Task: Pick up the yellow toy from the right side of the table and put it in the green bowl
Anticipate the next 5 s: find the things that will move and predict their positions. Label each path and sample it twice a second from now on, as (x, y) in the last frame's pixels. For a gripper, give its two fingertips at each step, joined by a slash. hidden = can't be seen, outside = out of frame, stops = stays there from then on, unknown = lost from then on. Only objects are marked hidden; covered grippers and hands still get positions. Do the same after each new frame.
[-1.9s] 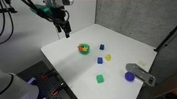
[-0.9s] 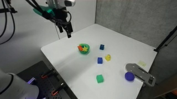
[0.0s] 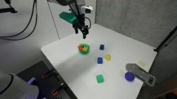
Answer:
gripper: (84, 39)/(78, 34) (94, 43)/(88, 38) (103, 44)/(96, 40) (107, 47)/(100, 43) (108, 49)/(102, 45) (108, 50)/(102, 46) (109, 56)/(104, 51) (109, 59)/(104, 55) (109, 59)/(103, 55) (109, 60)/(103, 56) (109, 59)/(105, 57)

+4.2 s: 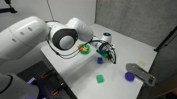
yellow animal toy: (108, 58) (107, 56) (107, 55) (106, 51) (101, 45) (94, 41) (88, 41) (85, 43) (83, 45) (82, 46) (81, 46)
gripper: (109, 60)/(103, 56) (109, 60)/(104, 56) (109, 58)/(106, 57) (107, 53)/(105, 52) (103, 47)/(101, 45) (95, 43)/(93, 42) (89, 44)/(87, 42) (85, 45)/(83, 44) (83, 47)/(81, 46) (84, 49)/(79, 47) (85, 49)/(79, 45)

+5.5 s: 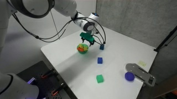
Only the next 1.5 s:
gripper: (89, 46)/(83, 43) (93, 47)/(86, 43) (92, 45)/(85, 41) (88, 40)/(81, 35)

